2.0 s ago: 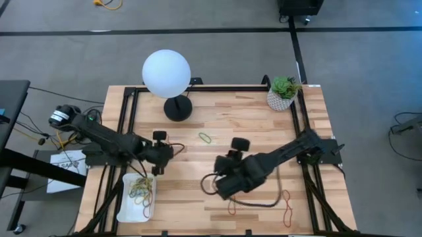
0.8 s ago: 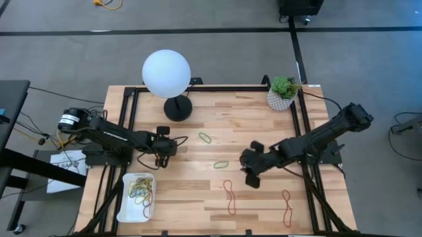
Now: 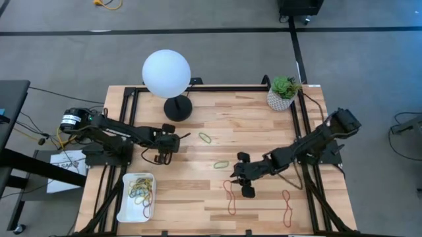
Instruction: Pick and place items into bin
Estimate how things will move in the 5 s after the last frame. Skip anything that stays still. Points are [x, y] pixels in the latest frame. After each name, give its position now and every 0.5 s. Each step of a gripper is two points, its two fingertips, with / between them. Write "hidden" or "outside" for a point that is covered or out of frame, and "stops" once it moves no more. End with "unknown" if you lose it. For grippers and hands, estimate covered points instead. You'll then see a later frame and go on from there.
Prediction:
red rubber band: [175, 145] [175, 145] [175, 149] [162, 176] [148, 194] [142, 198] hidden hidden hidden hidden [142, 199]
robot's left gripper: [173, 143]/[172, 146] [172, 143]/[172, 146] [170, 151]/[170, 151] [155, 180]/[155, 180] [131, 196]/[131, 196] [127, 199]/[127, 199] [142, 202]/[142, 202] [144, 200]/[144, 201] [147, 193]/[147, 197] [168, 174]/[168, 177] [176, 160]/[177, 162]
robot's right gripper: [231, 181]/[230, 177] [227, 185]/[227, 181] [220, 181]/[219, 177] [220, 182]/[219, 177] [221, 185]/[220, 181] [221, 185]/[220, 181] [221, 185]/[220, 181] [221, 185]/[220, 181] [221, 185]/[221, 181] [231, 190]/[232, 187] [265, 196]/[268, 193]

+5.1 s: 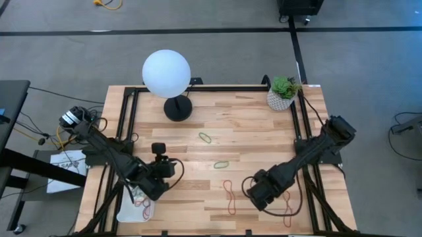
red rubber band: [287, 208] [287, 208] [286, 206] [286, 206] [286, 206] [286, 206] [286, 206] [286, 205] hidden [221, 174] [218, 177]
robot's left gripper: [176, 160]/[176, 162] [174, 165]/[174, 167] [174, 164]/[174, 167] [175, 165]/[175, 167] [175, 164]/[175, 167] [175, 164]/[175, 167] [175, 165]/[175, 167] [175, 165]/[175, 167] [176, 162]/[176, 165] [185, 152]/[186, 155] [191, 151]/[192, 153]
robot's right gripper: [270, 199]/[274, 195] [285, 210]/[288, 207] [284, 203]/[288, 201] [285, 207]/[288, 204] [286, 203]/[290, 201] [289, 202]/[294, 200] [286, 201]/[290, 200] [287, 202]/[289, 200] [259, 198]/[259, 197] [220, 169]/[220, 168] [217, 163]/[217, 163]

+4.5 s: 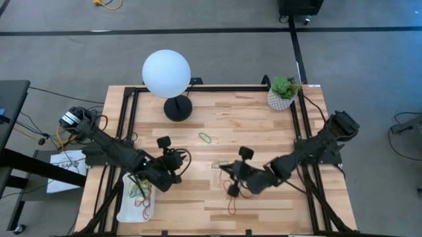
red rubber band: [221, 174] [218, 177] [216, 180] [214, 183] [204, 184] [204, 186] [201, 186] [198, 183] [198, 181] [198, 178] [190, 176]
robot's left gripper: [185, 152]/[186, 155] [191, 151]/[192, 153] [202, 171]/[202, 173] [204, 173]/[204, 176] [204, 172]/[202, 179] [203, 176]/[201, 183] [202, 179]/[199, 186] [203, 179]/[201, 185] [206, 177]/[204, 182] [205, 176]/[205, 176] [200, 171]/[200, 171]
robot's right gripper: [220, 169]/[220, 168] [217, 163]/[217, 163] [216, 168]/[216, 168] [210, 181]/[210, 181] [201, 180]/[201, 180] [201, 182]/[201, 182] [200, 182]/[200, 182] [199, 181]/[199, 181] [198, 180]/[198, 179] [201, 181]/[201, 180] [203, 185]/[203, 181]

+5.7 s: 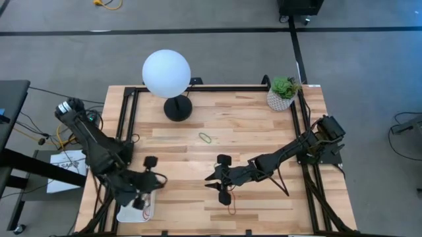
red rubber band: [157, 189] [143, 192] [135, 190] hidden hidden hidden [134, 190] stops
red rubber band: [230, 197] [230, 197] [230, 197] [230, 197] [230, 197] [230, 197] [230, 197] [230, 197] [230, 197] [212, 189] [200, 184]
robot's left gripper: [166, 186]/[166, 186] [135, 190]/[135, 190] [131, 189]/[131, 189] [133, 188]/[133, 192] [153, 180]/[153, 183] [159, 165]/[158, 169] [155, 143]/[156, 147] [163, 148]/[165, 152] [170, 157]/[172, 160] [173, 159]/[174, 163] [188, 172]/[189, 175]
robot's right gripper: [205, 186]/[205, 181] [204, 184]/[205, 179] [204, 184]/[204, 179] [203, 181]/[204, 176] [219, 186]/[220, 181] [230, 188]/[232, 184] [233, 190]/[236, 186] [231, 192]/[233, 188] [233, 190]/[233, 189] [216, 192]/[216, 192] [203, 180]/[203, 180]

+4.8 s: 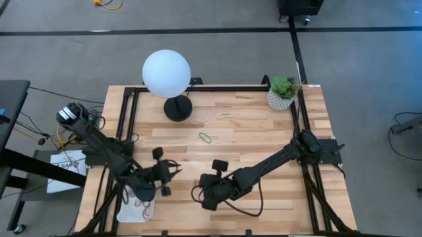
red rubber band: [202, 185] [198, 182] [197, 181] [196, 180] [194, 178] [194, 179] [188, 181] [167, 186] [146, 192] [141, 191] [137, 190]
robot's left gripper: [181, 165]/[182, 169] [195, 175]/[194, 178] [196, 177]/[195, 181] [196, 175]/[196, 179] [196, 175]/[196, 177] [196, 176]/[196, 176] [192, 176]/[192, 176] [150, 198]/[150, 198] [134, 187]/[134, 187] [131, 188]/[131, 188] [135, 184]/[135, 187]
robot's right gripper: [203, 183]/[203, 183] [203, 179]/[203, 179] [203, 178]/[203, 178] [197, 177]/[197, 177] [197, 175]/[197, 175] [198, 177]/[198, 175] [200, 184]/[201, 178] [200, 188]/[201, 182] [200, 186]/[201, 180] stops

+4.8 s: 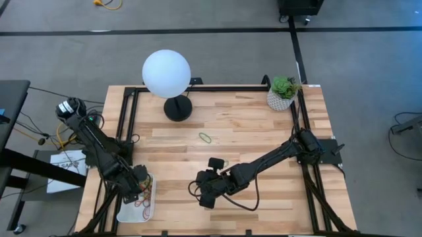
green rubber band: [221, 165] [221, 165] hidden hidden hidden hidden hidden hidden [198, 157] [195, 155] [193, 154]
robot's left gripper: [133, 186]/[133, 187] [142, 182]/[142, 187] [167, 152]/[167, 157] [167, 138]/[168, 143] [168, 137]/[168, 142] [168, 137]/[168, 142] [173, 138]/[173, 143] [194, 153]/[194, 158] [193, 155]/[193, 159] [193, 151]/[193, 155] [191, 147]/[192, 151]
robot's right gripper: [199, 185]/[200, 179] [201, 181]/[202, 176] [222, 158]/[223, 153] [223, 159]/[223, 154] [221, 162]/[222, 157] [219, 163]/[220, 158] [218, 162]/[218, 161] [201, 161]/[201, 161] [200, 153]/[200, 153] [193, 149]/[193, 149] [194, 153]/[194, 153]

